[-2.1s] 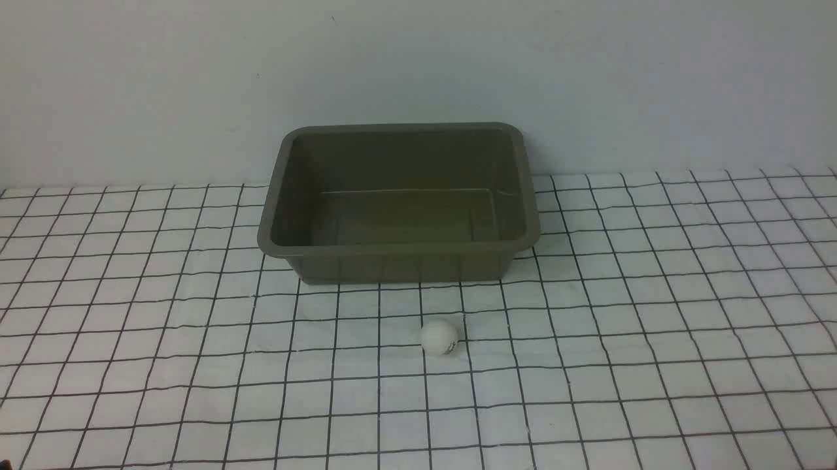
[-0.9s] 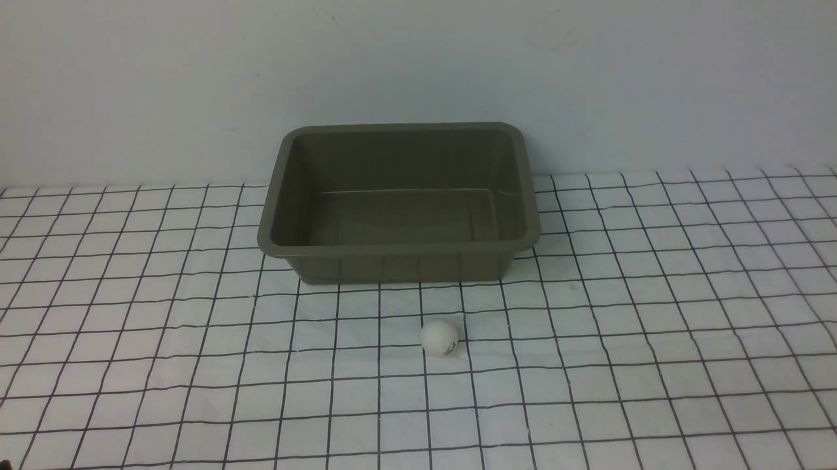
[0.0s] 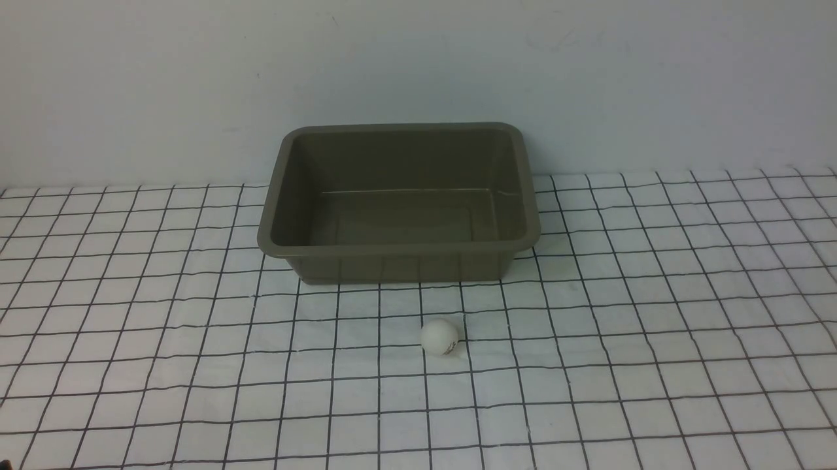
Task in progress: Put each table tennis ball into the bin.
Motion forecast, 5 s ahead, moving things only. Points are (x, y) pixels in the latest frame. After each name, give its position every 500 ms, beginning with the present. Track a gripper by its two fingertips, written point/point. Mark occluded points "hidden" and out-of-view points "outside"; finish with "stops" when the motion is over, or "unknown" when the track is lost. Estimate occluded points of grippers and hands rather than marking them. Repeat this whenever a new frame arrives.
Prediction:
white table tennis ball: (439, 337) (439, 337) (439, 337) (439, 337) (439, 337) (439, 337) (439, 337) hidden hidden (453, 264) (468, 192)
robot's right gripper: outside outside outside outside (729, 312)/(776, 270) (552, 297)/(576, 259) (421, 333)/(448, 302) (420, 339)/(447, 307) (425, 357)/(447, 330) (440, 314)/(457, 289) (475, 188)/(495, 164)

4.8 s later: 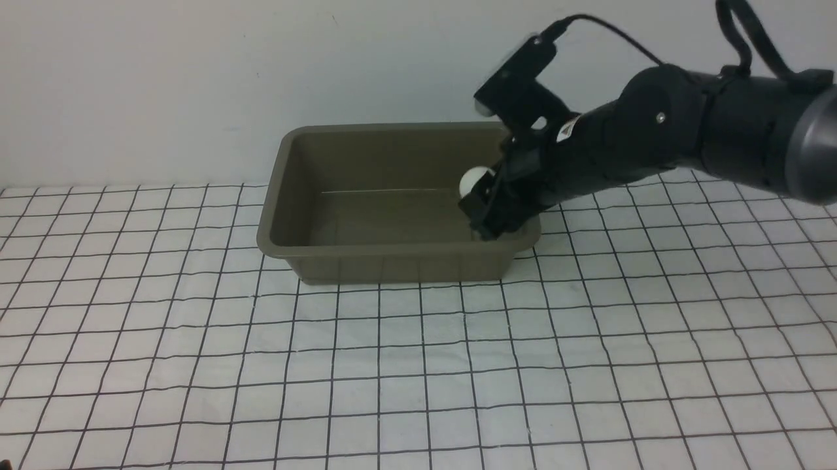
white table tennis ball: (477, 185) (455, 201) hidden (371, 256) hidden hidden hidden (373, 255) (369, 255) (363, 255) (357, 255)
robot's right gripper: (465, 217)/(486, 192) (446, 187)/(474, 154) (488, 56)/(528, 24) outside outside outside outside outside outside stops

